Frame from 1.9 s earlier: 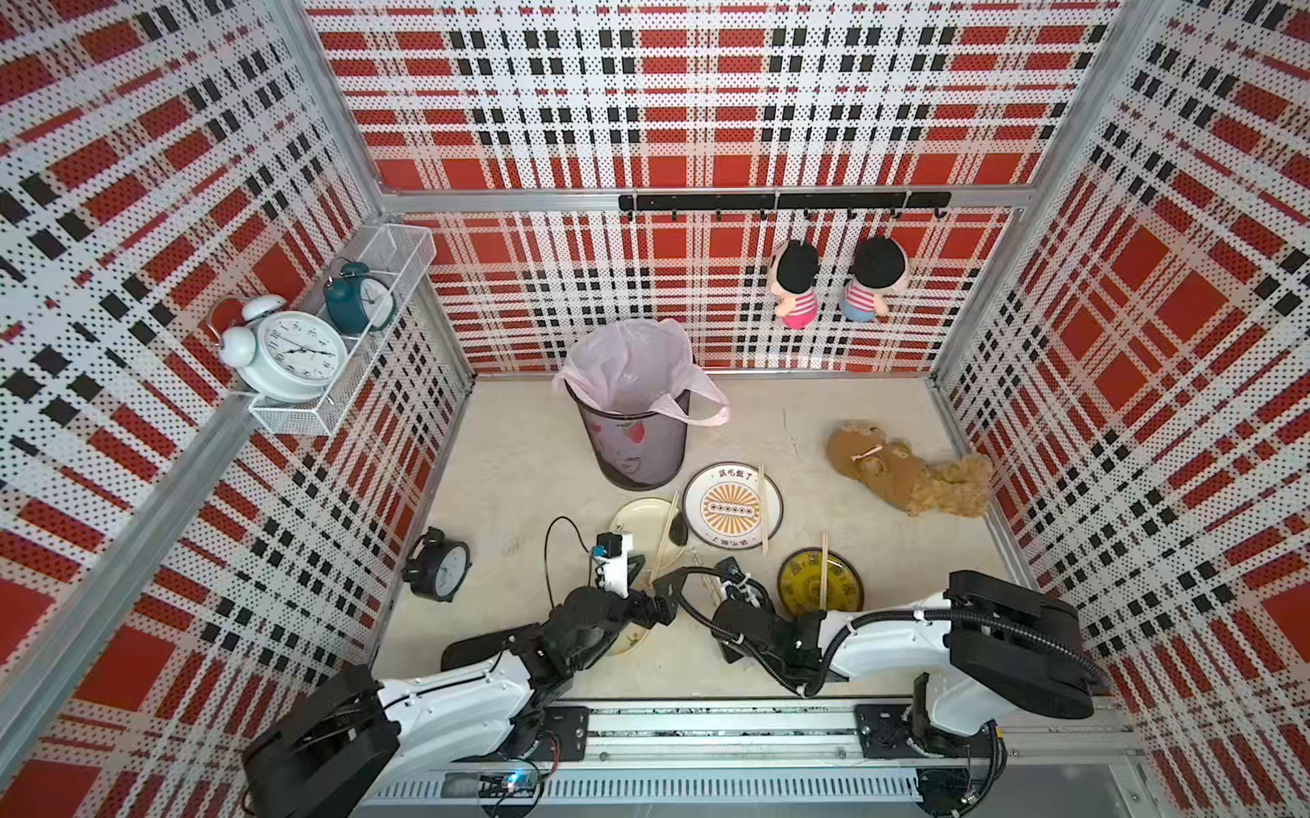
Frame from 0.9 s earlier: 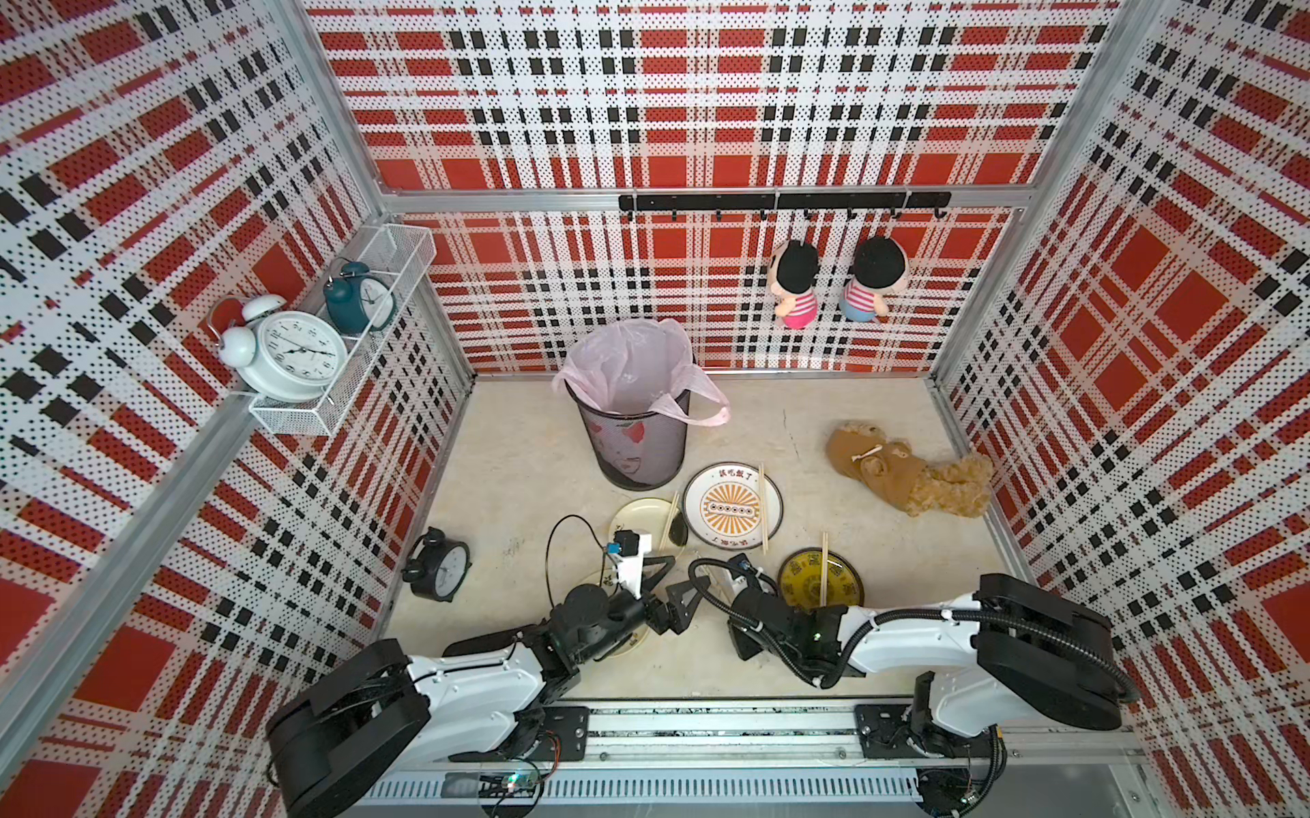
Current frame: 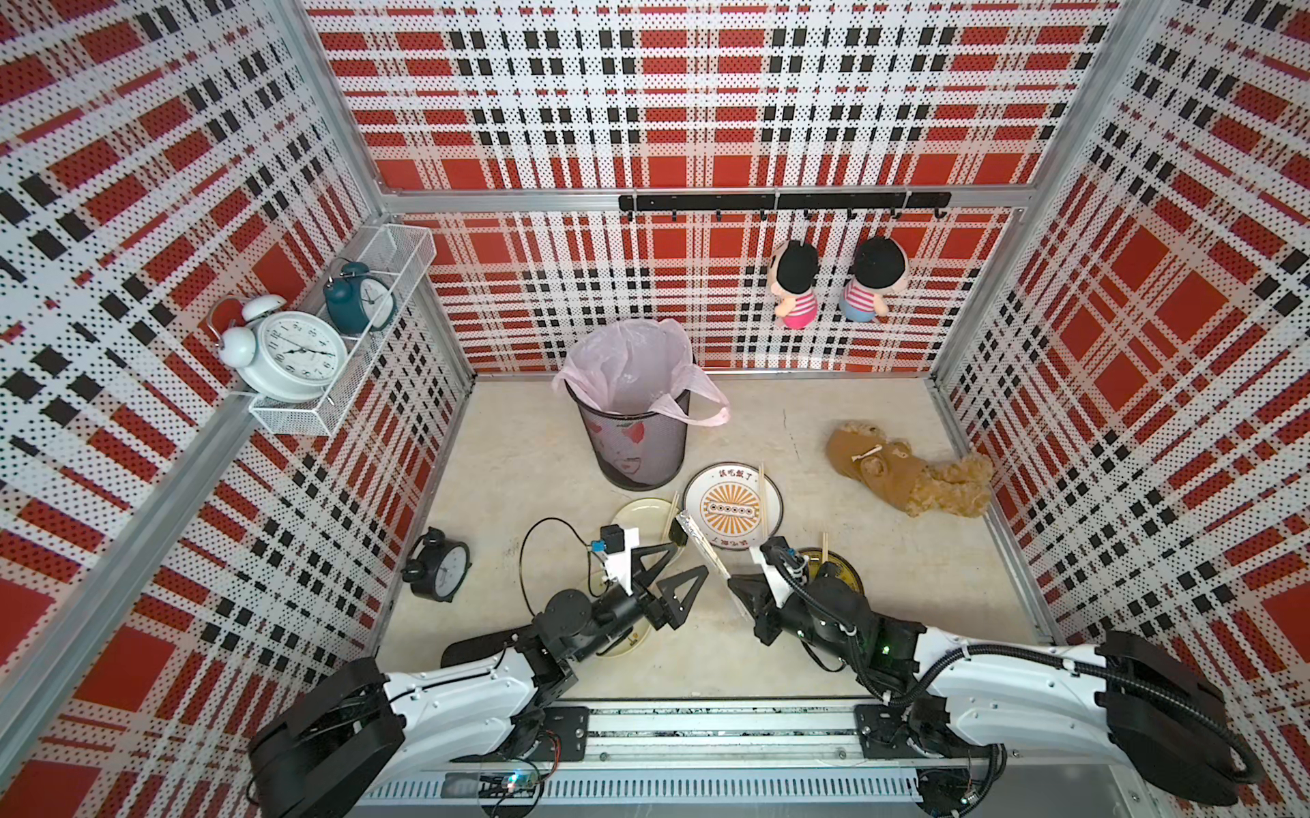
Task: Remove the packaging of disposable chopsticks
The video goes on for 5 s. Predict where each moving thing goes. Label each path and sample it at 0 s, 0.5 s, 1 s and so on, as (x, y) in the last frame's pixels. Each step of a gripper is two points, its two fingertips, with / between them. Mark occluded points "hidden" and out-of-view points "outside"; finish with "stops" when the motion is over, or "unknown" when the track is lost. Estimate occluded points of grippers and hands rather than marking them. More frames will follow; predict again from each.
wooden disposable chopsticks: (708, 552) (702, 554) (700, 564) (700, 568) (705, 572) (710, 574) (715, 575) (720, 575) (722, 575) (726, 571) (723, 563)
clear plastic chopstick wrapper: (708, 552) (702, 554) (700, 564) (700, 568) (705, 572) (710, 574) (715, 575) (720, 575) (722, 575) (726, 571) (723, 563)
robot's left gripper: (677, 546)/(706, 570) (691, 535)/(712, 553) (701, 538)/(704, 542) (702, 538)/(704, 539) (717, 536)/(719, 539) (725, 548)/(726, 551) (724, 530)/(738, 562) (728, 546)/(730, 555) stops
robot's right gripper: (730, 581)/(733, 579) (724, 581)/(726, 578) (715, 587)/(718, 581) (709, 599)/(725, 566) (720, 616)/(728, 585) (717, 603)/(718, 597) (721, 605)/(721, 603) stops

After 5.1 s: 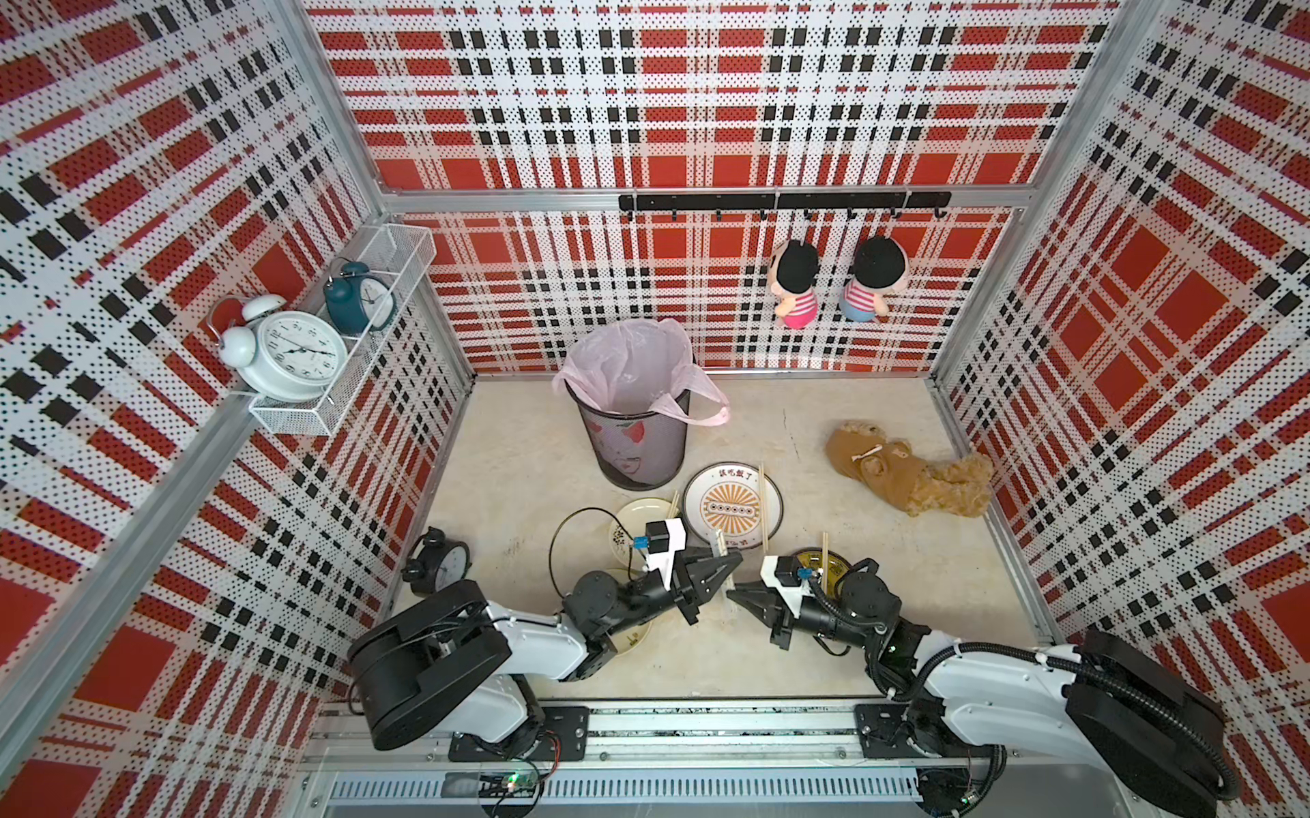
robot's right gripper: (727, 593)/(728, 590) (730, 586)/(730, 584) (732, 582)/(733, 580) (732, 585)/(733, 583) (733, 588)/(734, 585) (734, 589)/(735, 587) (731, 585)/(732, 583) (722, 594)/(734, 557) (717, 601)/(723, 578) (720, 596)/(721, 594) (722, 599)/(722, 597)

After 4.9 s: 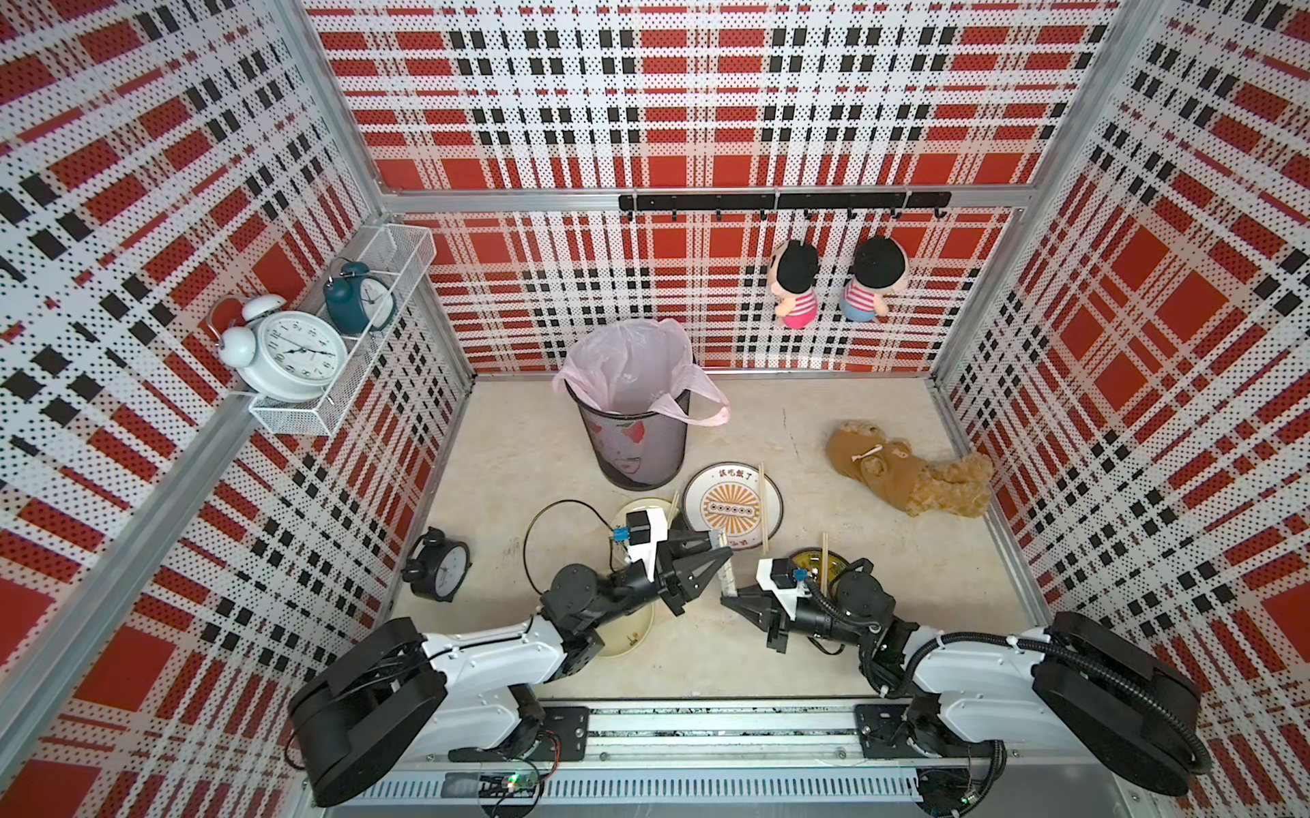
wooden disposable chopsticks: (725, 566) (728, 566) (728, 566) (724, 561) (723, 560) (723, 552) (728, 550) (742, 546) stops
robot's left gripper: (723, 533)/(730, 550) (730, 540)/(731, 543) (727, 545)/(729, 548) (726, 544)/(729, 549) (724, 548)/(726, 552) (732, 561)/(734, 564) (736, 565)/(738, 571) (738, 558)/(743, 574) (723, 512)/(744, 556) (747, 526)/(755, 545) (752, 546)/(755, 553)
robot's right gripper: (722, 599)/(722, 597) (723, 599)/(724, 597) (725, 600)/(726, 597) (724, 597)/(724, 595) (723, 595)/(723, 593) (722, 582)/(723, 579) (724, 580)/(725, 578) stops

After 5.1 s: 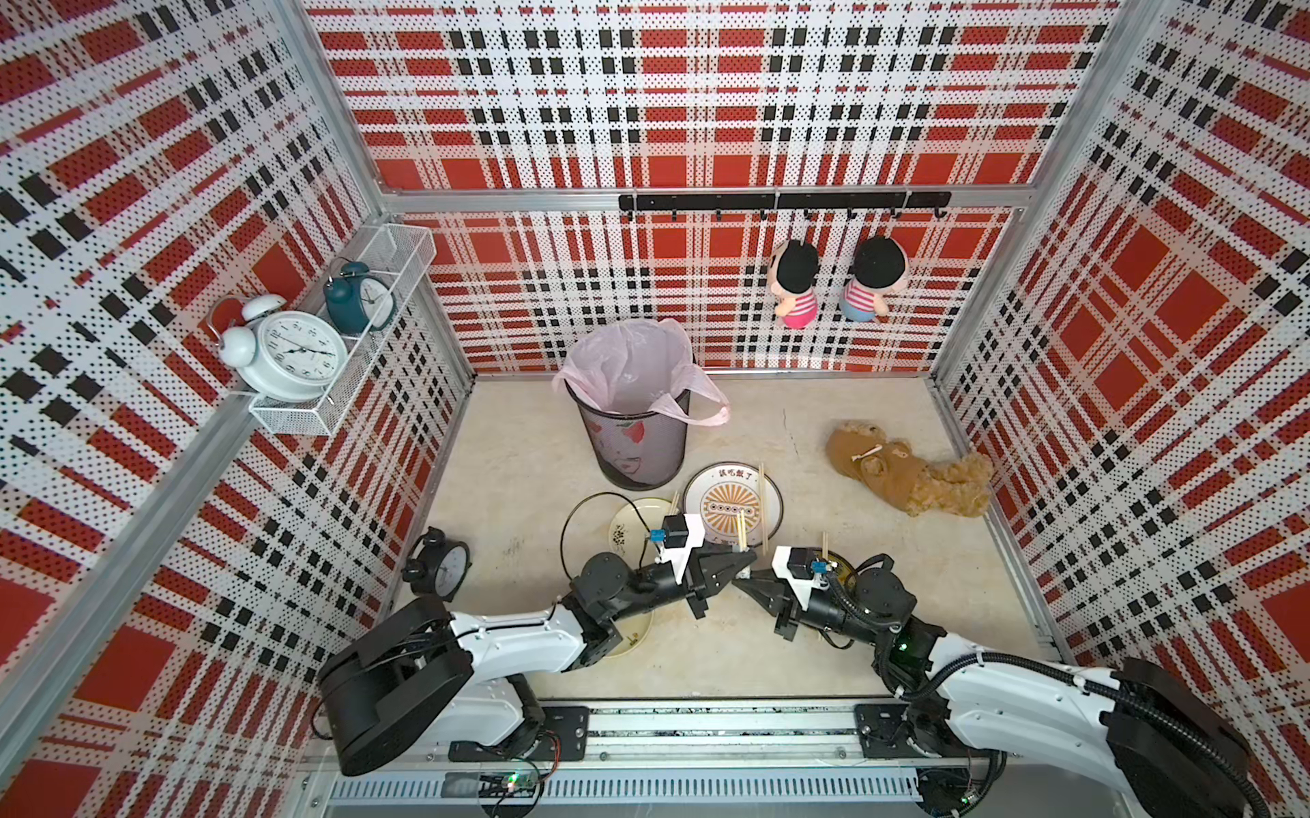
clear plastic chopstick wrapper: (743, 569) (739, 572) (735, 576) (732, 578) (733, 585) stops
robot's left gripper: (752, 550)/(753, 553) (755, 560)/(756, 564) (743, 559)/(745, 562) (741, 571)/(742, 575) (743, 578)/(744, 582) (742, 576)/(744, 580) (736, 552)/(745, 573) (744, 563)/(748, 572) (741, 578)/(743, 584) (732, 583)/(741, 606) (738, 559)/(744, 575)
robot's right gripper: (733, 580)/(733, 578) (731, 575)/(732, 573) (724, 599)/(743, 544) (731, 552)/(741, 515) (726, 552)/(729, 537) (728, 547)/(728, 545) stops

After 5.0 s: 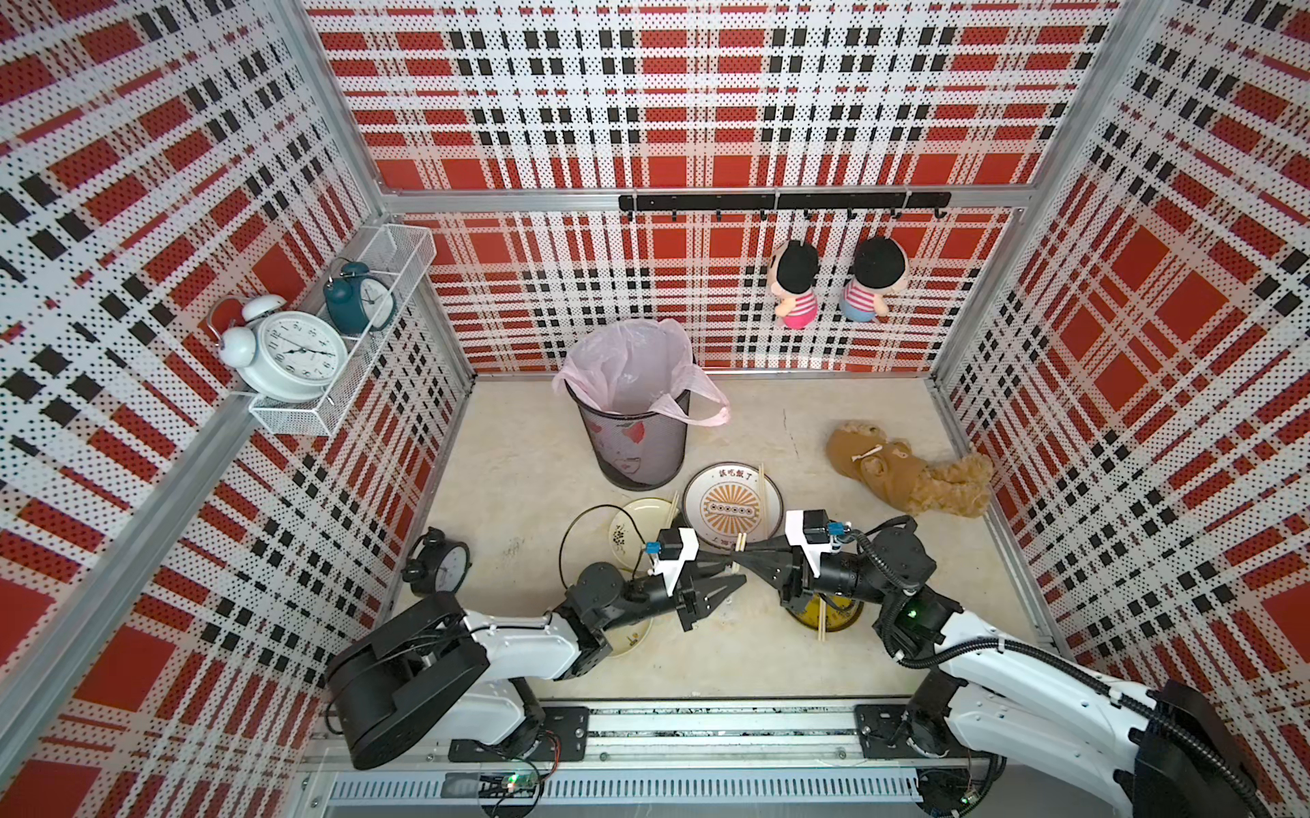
wooden disposable chopsticks: (739, 564) (739, 560) (739, 560) (739, 562) (739, 562) (739, 560) (741, 550) (747, 531) (751, 520) (752, 529) (756, 532)
clear plastic chopstick wrapper: (733, 593) (733, 591) (733, 591) (733, 591) (733, 591) (733, 593) (731, 597) (721, 603) (705, 573) (671, 452) (643, 358)
robot's left gripper: (737, 558)/(744, 578) (745, 570)/(746, 573) (744, 572)/(745, 575) (742, 567)/(747, 581) (744, 571)/(746, 575) (742, 574)/(745, 581) (740, 583)/(743, 592) (730, 591)/(731, 592) (718, 573)/(719, 574) (686, 452)/(687, 452) (620, 319)/(621, 319)
robot's right gripper: (732, 553)/(732, 551) (732, 558)/(733, 548) (733, 571)/(736, 551) (732, 564)/(732, 562) (733, 563)/(733, 561) (733, 561)/(734, 559) (735, 549)/(735, 546) (740, 533)/(740, 530) (749, 508)/(750, 506) (748, 519)/(749, 517) (754, 523)/(755, 522)

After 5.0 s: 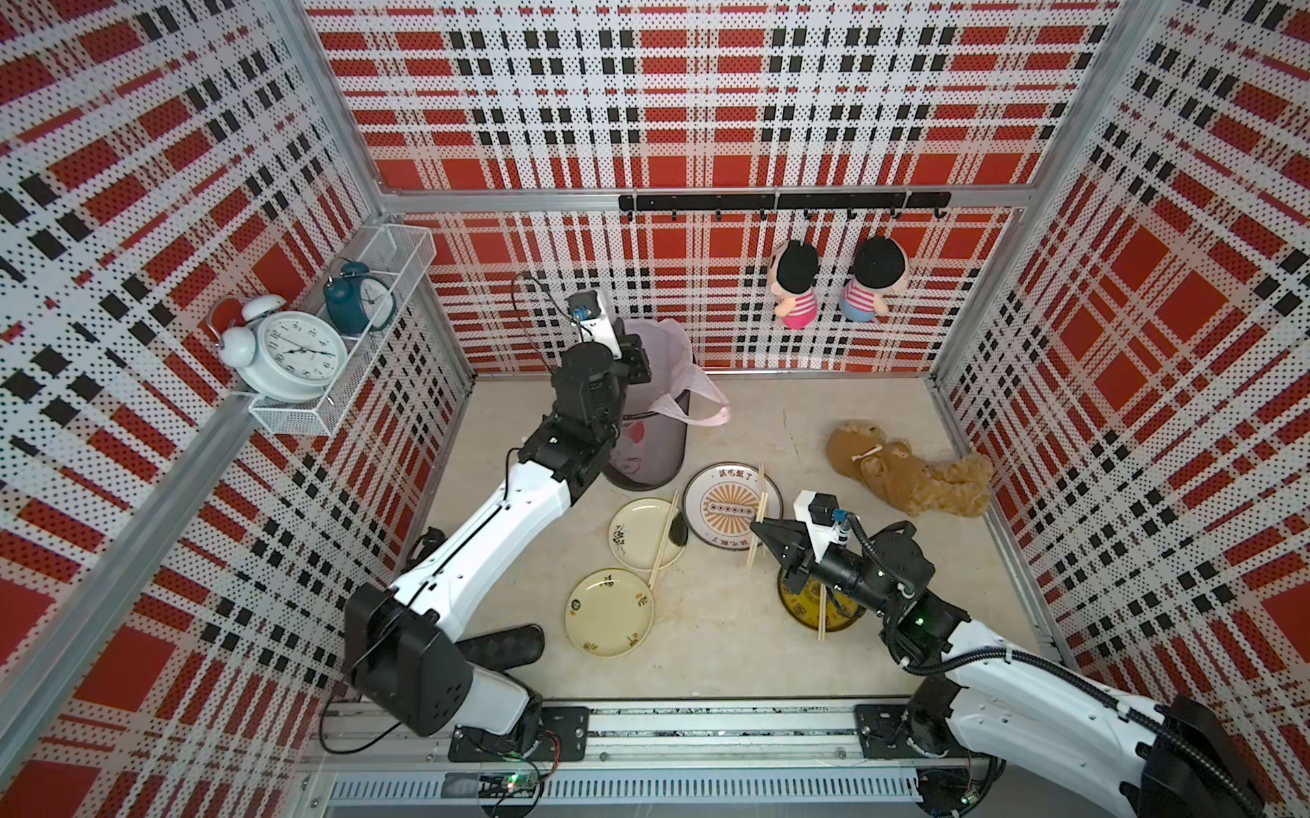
wooden disposable chopsticks: (755, 532) (759, 534) (759, 536) (757, 536) (755, 538) (755, 538) (749, 539) (725, 542) (686, 556) (654, 582) (637, 593)
robot's left gripper: (621, 324)/(622, 324) (613, 365)/(629, 364) (593, 348)/(630, 343) (616, 340)/(617, 340) (587, 353)/(634, 347) (553, 359)/(598, 350) (563, 365)/(613, 356) (533, 399)/(590, 382) (561, 491)/(607, 479) (581, 533)/(619, 522) (597, 546)/(635, 536)
robot's right gripper: (753, 523)/(754, 522) (755, 527)/(756, 525) (755, 527)/(756, 526) (753, 528)/(754, 527) (751, 530)/(752, 528) (751, 530)/(752, 529) (750, 531)/(751, 530) (723, 537)/(724, 535) (685, 542)/(686, 541) (649, 566)/(650, 566) (628, 579)/(629, 579)

